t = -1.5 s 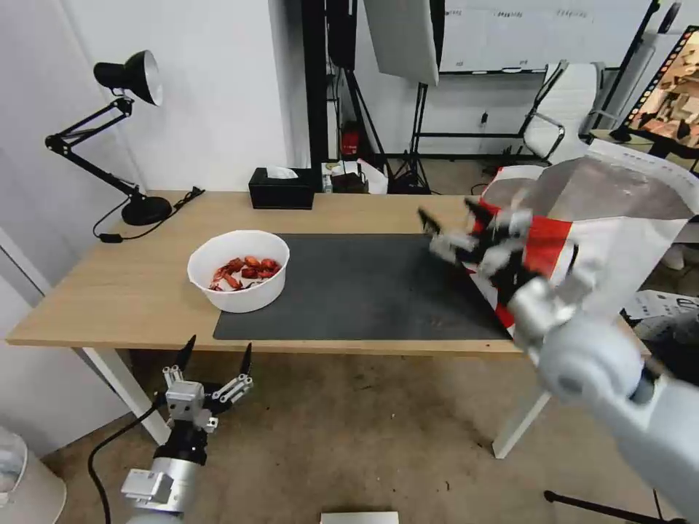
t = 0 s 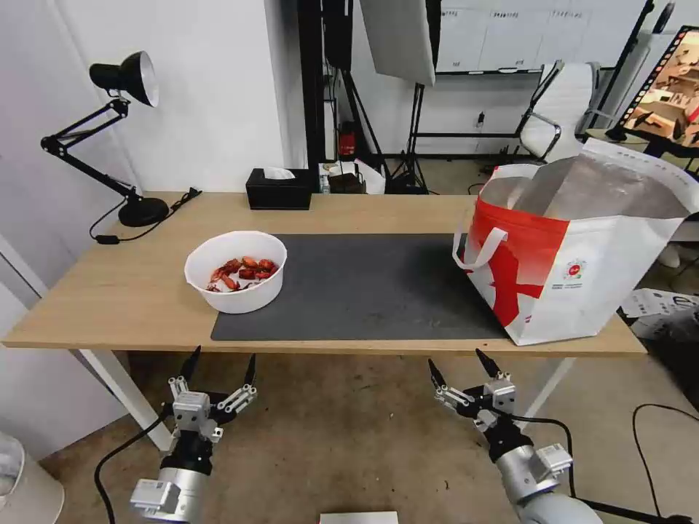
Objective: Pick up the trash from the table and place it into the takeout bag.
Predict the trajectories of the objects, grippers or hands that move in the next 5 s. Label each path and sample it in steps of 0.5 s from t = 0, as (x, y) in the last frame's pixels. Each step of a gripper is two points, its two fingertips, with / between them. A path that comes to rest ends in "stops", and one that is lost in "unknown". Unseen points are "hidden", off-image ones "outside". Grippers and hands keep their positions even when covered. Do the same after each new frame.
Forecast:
white bowl of crayfish shells: (237, 271) (237, 271) (237, 271) (237, 271) (237, 271) (247, 271) (256, 259) (278, 195) (391, 120) (499, 96) (566, 114)
robot's left gripper: (197, 350)/(254, 356) (173, 306)/(232, 311) (162, 234)/(207, 235) (174, 265)/(214, 261) (188, 270)/(219, 260) (208, 266)/(216, 263) (211, 261)/(211, 261) (224, 188)/(224, 188) (328, 102)/(329, 102) (447, 69)/(447, 69) (508, 84)/(508, 84)

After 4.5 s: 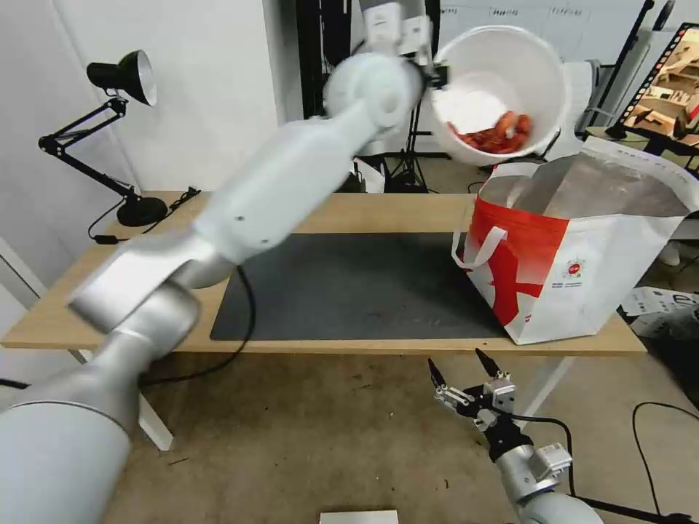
white bowl of crayfish shells: (499, 96) (566, 114) (568, 145) (574, 167) (579, 192) (564, 220) (546, 243) (539, 244) (532, 245) stops
robot's left gripper: (447, 69)/(447, 69) (508, 84)/(508, 84) (515, 106)/(515, 107) (524, 125)/(525, 125) (532, 150)/(533, 150) (526, 178)/(527, 178) (517, 179)/(539, 185) (423, 133)/(474, 144) (259, 208)/(312, 224) (213, 304)/(266, 309) (210, 341)/(262, 342)

